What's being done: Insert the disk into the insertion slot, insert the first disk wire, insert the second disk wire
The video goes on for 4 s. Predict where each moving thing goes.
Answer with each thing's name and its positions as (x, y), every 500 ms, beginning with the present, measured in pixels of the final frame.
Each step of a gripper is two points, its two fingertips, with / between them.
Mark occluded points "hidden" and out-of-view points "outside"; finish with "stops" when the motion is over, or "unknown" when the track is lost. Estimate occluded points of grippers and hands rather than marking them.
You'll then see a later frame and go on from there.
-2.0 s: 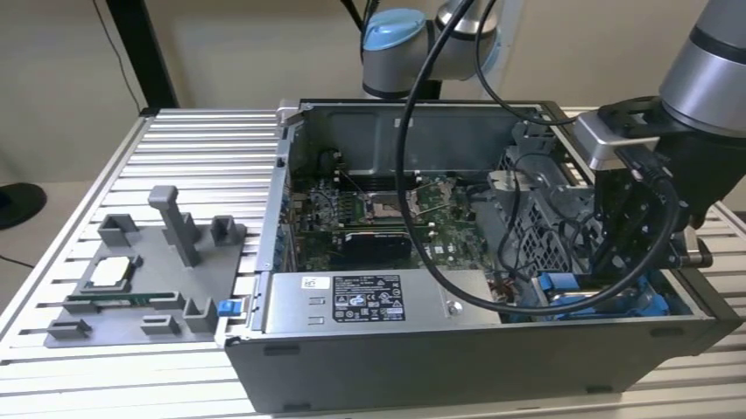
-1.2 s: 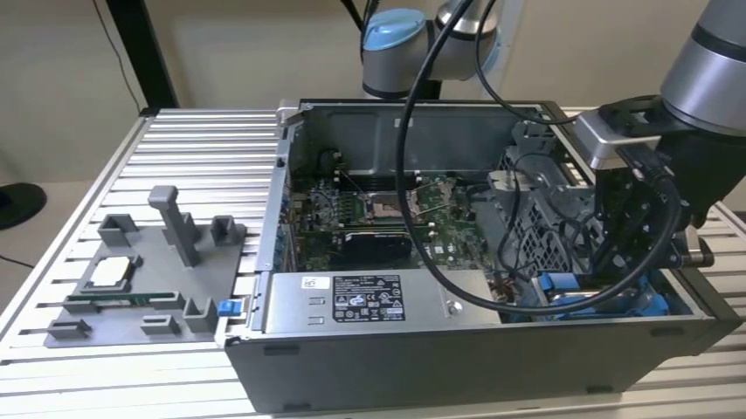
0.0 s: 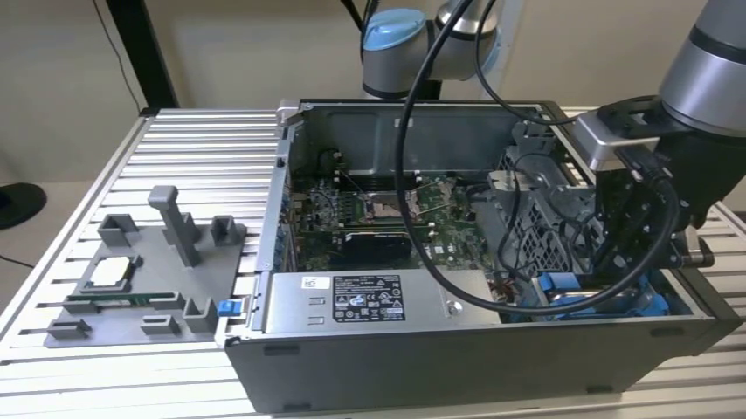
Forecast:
gripper: (606, 266)/(606, 266) (604, 268)/(604, 268) (604, 267)/(604, 267) (606, 265)/(606, 265) (605, 267)/(605, 267) (602, 272)/(602, 272) (587, 234)/(630, 300) (587, 233)/(631, 299) (597, 219)/(644, 286)

